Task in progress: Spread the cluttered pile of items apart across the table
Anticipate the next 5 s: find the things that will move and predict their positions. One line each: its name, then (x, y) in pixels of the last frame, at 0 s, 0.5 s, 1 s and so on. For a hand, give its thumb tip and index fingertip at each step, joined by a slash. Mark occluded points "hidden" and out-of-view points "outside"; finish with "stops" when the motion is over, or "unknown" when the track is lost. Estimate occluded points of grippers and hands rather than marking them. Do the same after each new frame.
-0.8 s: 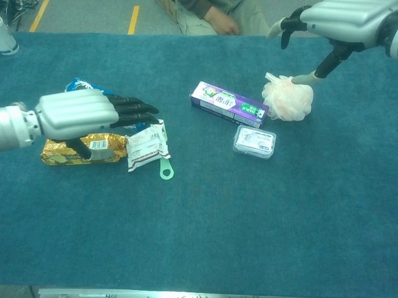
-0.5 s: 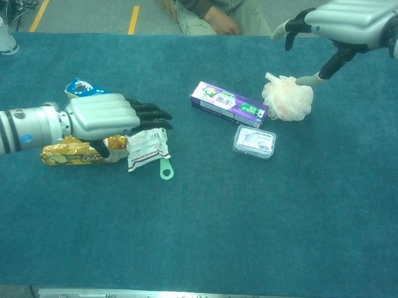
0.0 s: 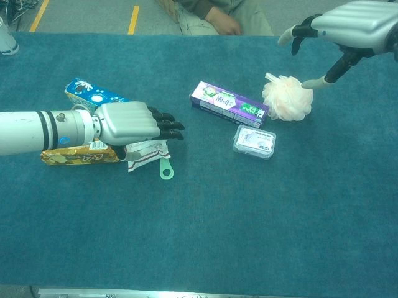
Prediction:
gold biscuit packet: (84, 149) (84, 149) (60, 152) (46, 152) stops
blue cookie box: (106, 105) (106, 105) (98, 101) (94, 100) stops
white snack packet: (147, 147) (143, 147) (116, 146) (99, 142) (91, 133) (105, 127) stops
left robot hand: (138, 155)/(183, 138) (136, 156)/(167, 144) (106, 151)/(138, 137) (82, 143)/(114, 126) (58, 130)/(90, 114) (41, 116)/(72, 96) (19, 84)/(44, 57) (12, 70)/(34, 37) (1, 72)/(24, 37) outside outside
right robot hand: (302, 84)/(279, 45) (305, 86)/(282, 45) (301, 86)/(278, 45) (298, 86)/(275, 46) (297, 89)/(272, 49) (264, 115)/(231, 79) (220, 132)/(189, 119) (188, 130)/(164, 135) (172, 138)/(146, 139) (162, 138)/(139, 138) (162, 142)/(142, 143)

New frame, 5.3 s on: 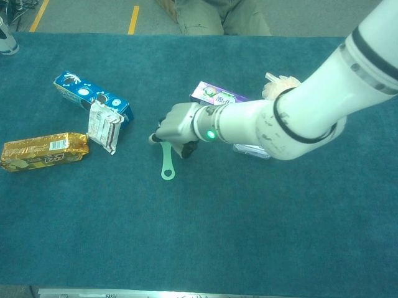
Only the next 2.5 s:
light green brush: (167, 149) (203, 148) (222, 149) (226, 149) stops
right robot hand: (171, 142)/(151, 143) (213, 140)/(192, 142) (234, 124)/(208, 125) (272, 79)/(245, 59) outside outside

